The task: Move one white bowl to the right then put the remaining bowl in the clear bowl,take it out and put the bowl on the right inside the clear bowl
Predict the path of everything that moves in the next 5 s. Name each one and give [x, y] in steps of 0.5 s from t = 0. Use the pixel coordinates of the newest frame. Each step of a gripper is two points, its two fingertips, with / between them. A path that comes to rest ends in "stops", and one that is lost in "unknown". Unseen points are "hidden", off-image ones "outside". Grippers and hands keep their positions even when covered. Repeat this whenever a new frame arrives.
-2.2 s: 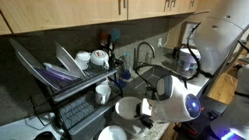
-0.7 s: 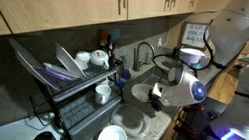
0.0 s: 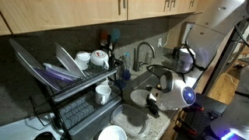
gripper: [146, 106]/[146, 108] [144, 109]/[144, 110] [143, 108]/[143, 109] [141, 104]/[144, 111] [141, 104]/[145, 116] [144, 107]/[149, 120] [147, 113]/[156, 126] [146, 119]/[157, 132] [141, 127]/[154, 138] [131, 134]/outside [121, 136]/outside

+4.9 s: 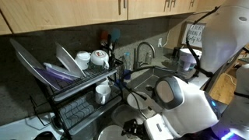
white bowl with flower print: [112, 138] [112, 138] [112, 138] [111, 138] [111, 138] [110, 131] [115, 120] [122, 112] [125, 111] [126, 113] [127, 117]
gripper: [123, 136]/outside outside outside outside outside outside [122, 129]/[124, 131] [129, 121]/[130, 123] [132, 121]/[133, 122] [133, 122]/[134, 123] [134, 127]/[135, 128]

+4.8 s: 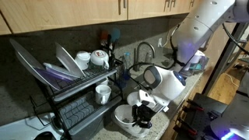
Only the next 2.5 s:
white bowl with flower print: [126, 116] [128, 118] [130, 120] [130, 121] [130, 122] [132, 122]
gripper: [133, 125]/[134, 126] [135, 126]/[136, 127] [136, 129]/[137, 130] [137, 131]/[138, 132] [135, 128]/[142, 136] [135, 123]/[146, 136]

